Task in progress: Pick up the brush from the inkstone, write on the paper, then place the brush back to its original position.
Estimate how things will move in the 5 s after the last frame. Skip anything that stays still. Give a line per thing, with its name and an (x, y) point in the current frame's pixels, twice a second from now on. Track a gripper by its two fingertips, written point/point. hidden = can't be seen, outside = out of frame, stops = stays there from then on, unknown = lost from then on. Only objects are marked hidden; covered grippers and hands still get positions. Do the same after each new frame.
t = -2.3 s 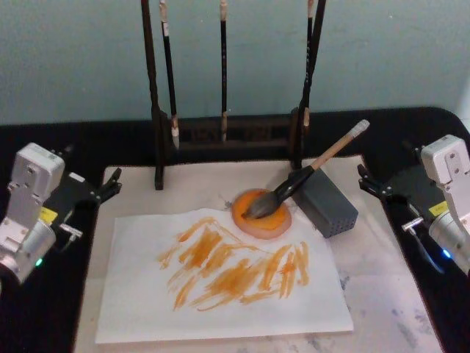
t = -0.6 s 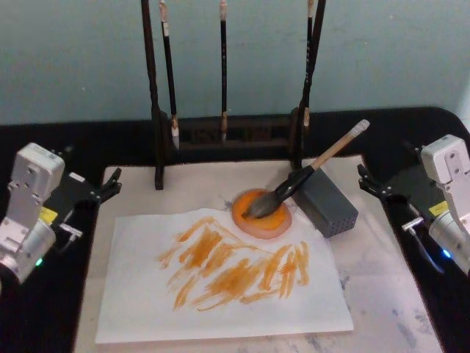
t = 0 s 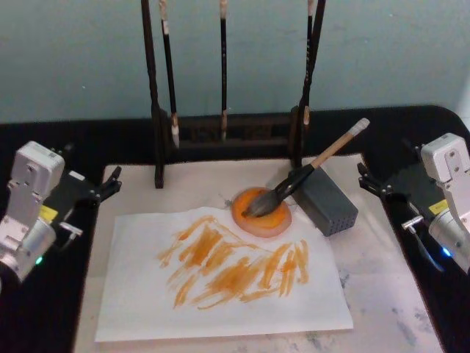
robot's right gripper: (360, 164)/(403, 139) (355, 163)/(397, 139) (350, 157)/(387, 151) (346, 143)/(372, 154) (337, 126)/(356, 147) (324, 124)/(342, 146) (319, 123)/(338, 144) (320, 122)/(338, 144) (323, 126)/(334, 140) (329, 132)/(332, 136) (329, 132)/(332, 136)

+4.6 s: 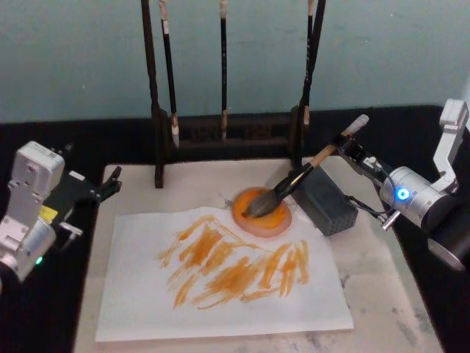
large calligraphy brush: (301, 172) (301, 170) (301, 149) (291, 150) (274, 154) (247, 163) (243, 168) (238, 172) (237, 178) (237, 182) (242, 187)
robot's right gripper: (329, 132)/(332, 136) (329, 131)/(332, 134) (327, 108)/(331, 111) (307, 95)/(313, 95) (276, 113)/(282, 109) (240, 125)/(247, 118) (232, 133)/(238, 127) (227, 136)/(233, 130) (226, 143)/(231, 137) (224, 149)/(230, 143) (230, 156)/(236, 149)

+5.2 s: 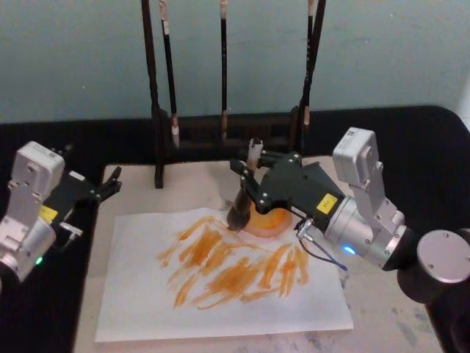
large calligraphy brush: (245, 189) (254, 195) (262, 201) (272, 187) (282, 160) (294, 148) (302, 149) (303, 154) (303, 160) (302, 164) (301, 168)
robot's right gripper: (233, 159)/(238, 152) (239, 166)/(245, 159) (249, 173)/(255, 166) (256, 165)/(262, 157) (276, 125)/(283, 120) (306, 100)/(311, 99) (324, 106)/(327, 107) (327, 114)/(330, 117) (327, 122)/(330, 126) (327, 125)/(329, 129) (326, 127)/(329, 130)

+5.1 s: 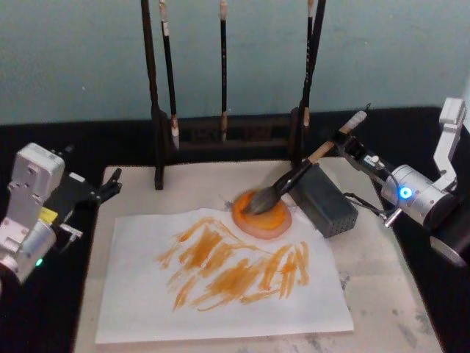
robot's right gripper: (326, 127)/(329, 130) (326, 128)/(329, 131) (325, 126)/(329, 131) (320, 121)/(332, 135) (319, 119)/(335, 138) (323, 123)/(339, 143) (338, 140)/(360, 152) (328, 156)/(366, 150) (320, 168)/(362, 154) stops

